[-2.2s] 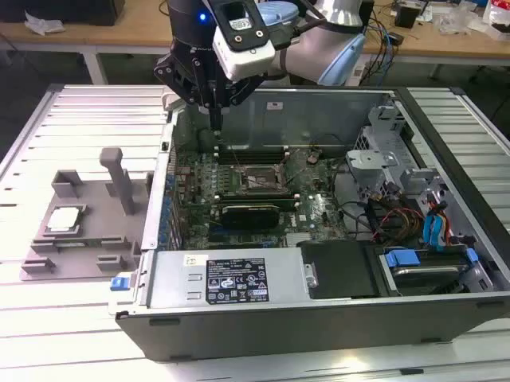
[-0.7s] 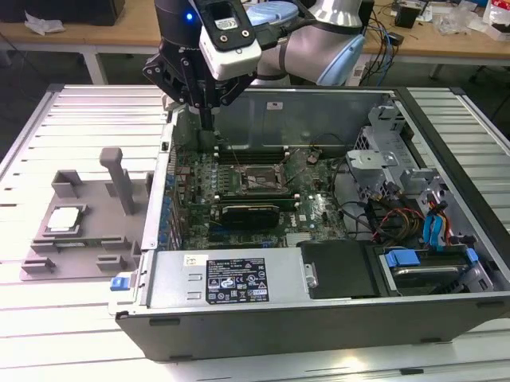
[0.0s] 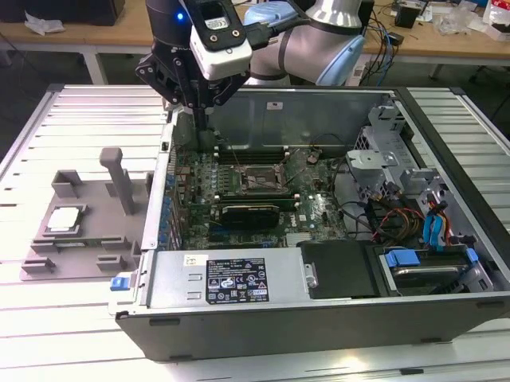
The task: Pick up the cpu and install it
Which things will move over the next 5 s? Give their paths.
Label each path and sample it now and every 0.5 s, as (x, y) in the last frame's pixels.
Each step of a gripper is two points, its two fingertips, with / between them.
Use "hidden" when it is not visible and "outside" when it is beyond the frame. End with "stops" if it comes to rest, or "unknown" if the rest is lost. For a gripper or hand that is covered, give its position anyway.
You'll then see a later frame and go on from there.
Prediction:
gripper: (203, 131)/(203, 131) (200, 131)/(200, 131) (197, 131)/(197, 131) (193, 131)/(193, 131) (188, 131)/(187, 131) (179, 131)/(179, 131) (174, 131)/(173, 131) (169, 132)/(168, 132) (160, 132)/(159, 132) (151, 132)/(151, 132) (144, 132)/(143, 132)

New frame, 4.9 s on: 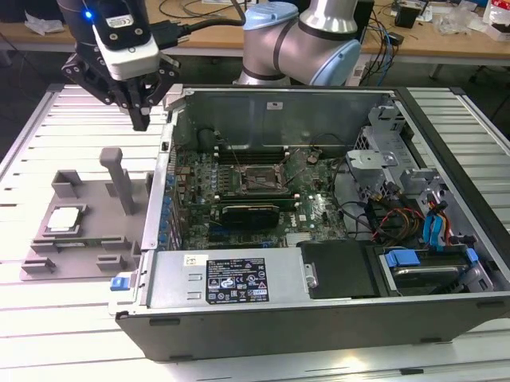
gripper: (144, 132)/(144, 132) (140, 132)/(139, 132) (133, 132)/(132, 132) (128, 132)/(127, 132) (120, 132)/(120, 132) (114, 133)/(114, 133) (108, 133)/(108, 133) (103, 133)/(103, 133) (93, 133)/(92, 133) (86, 133)/(85, 133) (77, 134)/(76, 134)

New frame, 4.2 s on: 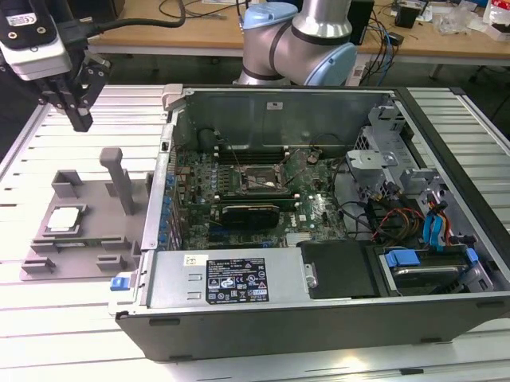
gripper: (89, 133)/(88, 133) (81, 134)/(81, 134) (74, 134)/(74, 134) (66, 134)/(66, 134) (59, 134)/(58, 134) (49, 136)/(48, 136) (46, 140)/(45, 140) (49, 145)/(48, 145) stops

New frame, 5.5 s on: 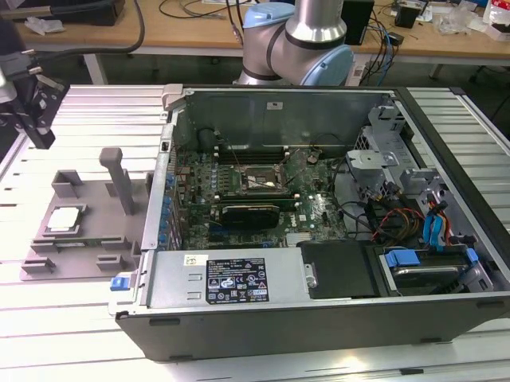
gripper: (52, 150)/(51, 150) (53, 153)/(52, 153) (54, 154)/(53, 154) (54, 156)/(54, 156) (55, 158)/(55, 158) (55, 159)/(55, 159) (56, 160)/(55, 160) (58, 166)/(57, 166) (58, 172)/(58, 172) (57, 176)/(57, 176) (57, 179)/(57, 179)

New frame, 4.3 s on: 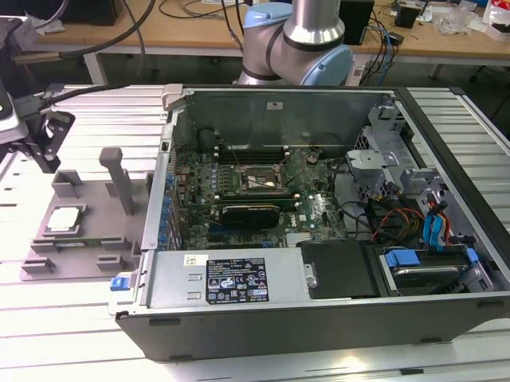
gripper: (57, 174)/(57, 174) (57, 178)/(57, 178) (58, 180)/(58, 180) (59, 183)/(59, 183) (60, 186)/(59, 186) (60, 189)/(59, 189) (57, 193)/(56, 193) (55, 197)/(55, 197) (56, 201)/(56, 201) (59, 206)/(58, 206) (60, 208)/(59, 208)

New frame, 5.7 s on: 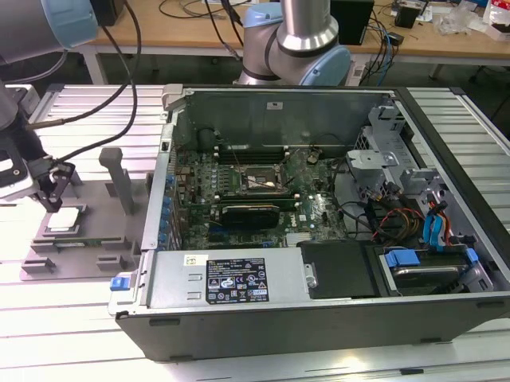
gripper: (61, 212)/(60, 212) (62, 215)/(62, 215) (63, 215)/(61, 215) (71, 214)/(54, 215) (77, 213)/(46, 215) (85, 219)/(53, 221) stops

